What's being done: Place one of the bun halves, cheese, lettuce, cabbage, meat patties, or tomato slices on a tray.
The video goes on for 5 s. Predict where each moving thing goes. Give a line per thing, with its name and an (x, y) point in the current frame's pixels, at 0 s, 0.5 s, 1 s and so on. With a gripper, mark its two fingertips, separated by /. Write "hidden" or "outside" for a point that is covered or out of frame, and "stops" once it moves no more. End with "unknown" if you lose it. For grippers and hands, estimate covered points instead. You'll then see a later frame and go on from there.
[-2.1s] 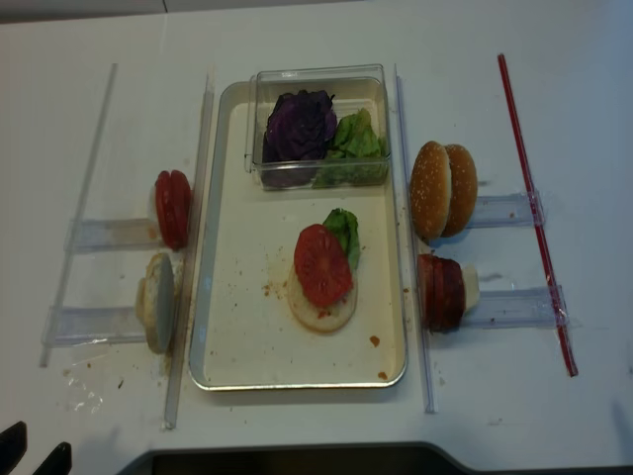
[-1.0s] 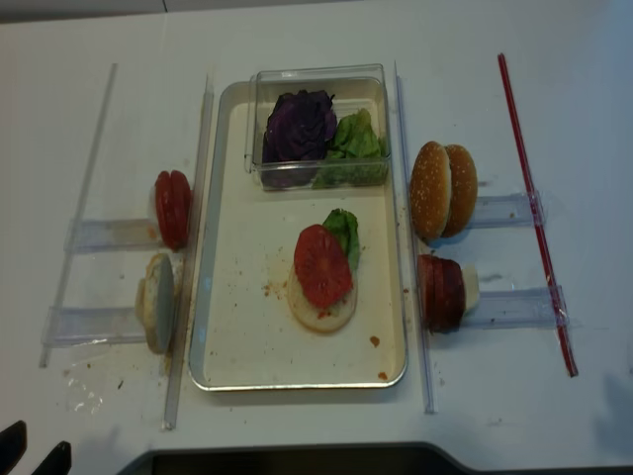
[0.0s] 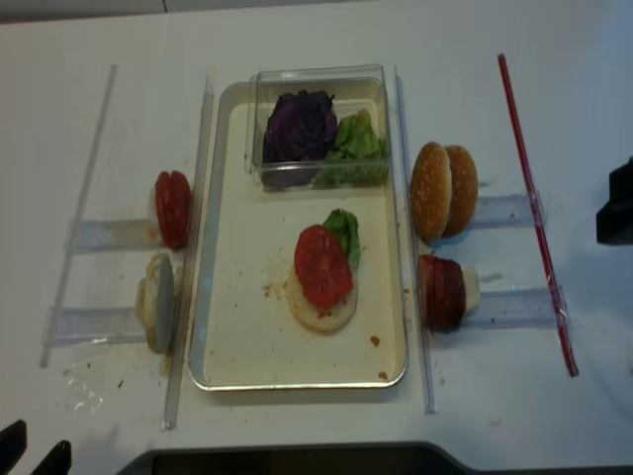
robot's right gripper: outside (590, 249)/outside (485, 274)/(560, 273) (395, 251)/(463, 243) (383, 247)/(449, 239) (387, 255)/(454, 253) (373, 270)/(437, 271) (367, 269)/(431, 271) (369, 264)/(433, 266) (373, 259)/(437, 260) (372, 265)/(435, 266)

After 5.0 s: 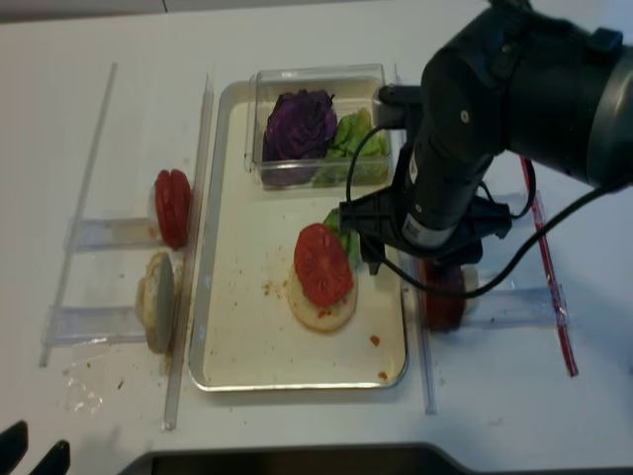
round pink meat slice: (426, 291) (426, 291) (426, 291) (426, 291) (426, 291) (426, 291) (426, 291) (427, 291) (429, 292) (427, 293) (412, 286)
robot's right gripper: (373, 265)/(435, 266) (377, 265)/(426, 266) (382, 265)/(431, 265) (383, 275)/(431, 275) (400, 279)/(431, 278) (414, 281)/(439, 280) (421, 282)/(434, 282) (422, 288)/(435, 287) (427, 284)/(439, 284) (425, 276)/(438, 276) (402, 275)/(415, 276)

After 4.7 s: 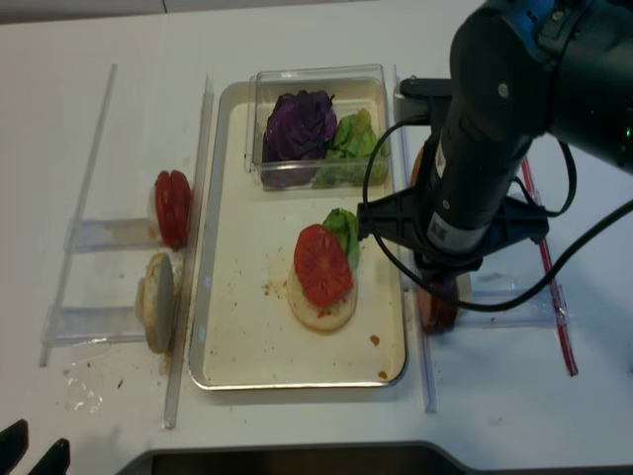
round pink meat slice: (426, 294) (400, 280) (374, 266) (352, 255) (332, 253) (315, 251) (309, 250) (307, 256) (315, 261) (320, 263) (321, 260)
robot's right gripper: (421, 276)/(435, 276) (388, 272)/(401, 272) (358, 251)/(370, 252) (321, 223)/(333, 225) (290, 244)/(301, 246) (294, 233)/(305, 235) (290, 238)/(299, 240) (287, 243)/(296, 245) (298, 249)/(307, 250) (309, 250)/(318, 251) (306, 243)/(316, 244)

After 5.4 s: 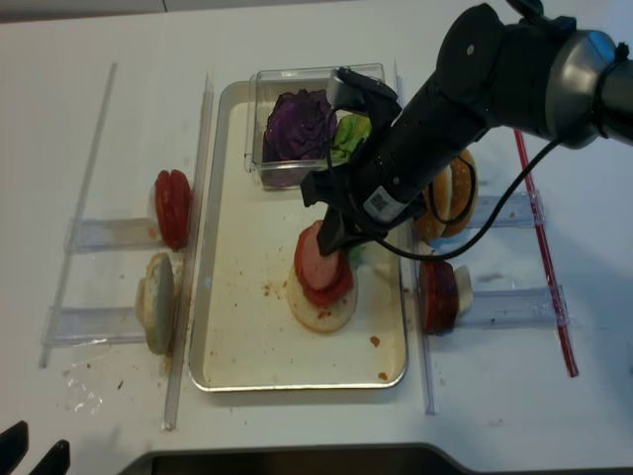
round pink meat slice: (319, 256) (323, 260) (326, 262) (327, 265) stops
robot's right gripper: (306, 243)/(317, 244) (300, 247)/(324, 249) (295, 247)/(332, 250) (298, 257)/(337, 258) (309, 259)/(348, 259) (312, 263)/(351, 262) (322, 234)/(362, 230) (337, 203)/(380, 198) (331, 168)/(377, 164) (362, 144)/(409, 135) (449, 127)/(499, 120)

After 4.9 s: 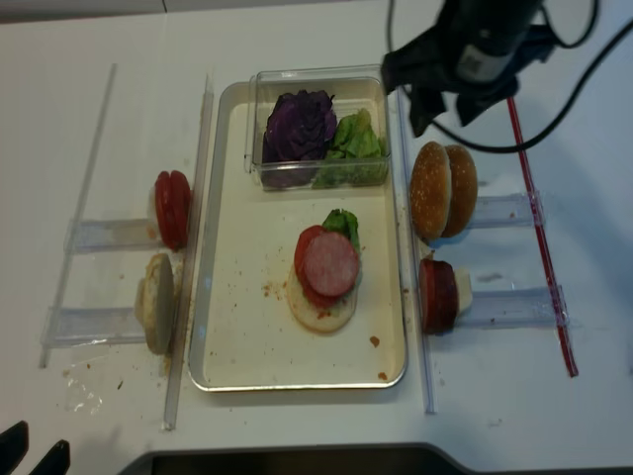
robot's right gripper: (427, 132)/(476, 124) (563, 119)/(619, 114) (600, 142)/outside (628, 172)/outside outside outside outside outside outside outside outside

